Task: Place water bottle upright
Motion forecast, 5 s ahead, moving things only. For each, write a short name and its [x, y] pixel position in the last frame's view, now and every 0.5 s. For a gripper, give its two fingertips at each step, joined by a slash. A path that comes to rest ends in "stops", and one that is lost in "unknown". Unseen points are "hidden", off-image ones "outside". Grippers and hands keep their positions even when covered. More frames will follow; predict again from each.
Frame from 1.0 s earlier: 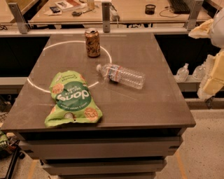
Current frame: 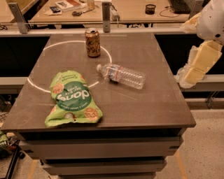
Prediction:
robot gripper with yellow fingers: [184, 86]/[181, 28] [165, 75]/[173, 27] [152, 71]/[162, 28] [139, 68]/[152, 29] [131, 68]/[144, 33] [122, 74]/[135, 42] [113, 80]/[126, 49] [111, 84]/[124, 54] [111, 86]/[123, 58] [113, 87]/[123, 65] [116, 84]/[121, 71]

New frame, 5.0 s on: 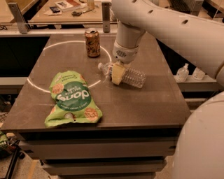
clear plastic water bottle: [123, 74] [123, 72] [126, 59] [133, 44] [138, 37] [140, 36] [139, 40] [139, 45] [138, 50] [138, 56] [137, 60]
robot gripper with yellow fingers: [116, 84]/[121, 71] [116, 80]/[121, 68] [119, 67]/[124, 54] [125, 52]/[130, 38] [130, 45]/[133, 33] [132, 44]/[134, 33] [131, 48]/[134, 37] [130, 52]/[133, 41] [129, 56]/[133, 45] [129, 62]/[133, 51] [128, 66]/[132, 55]

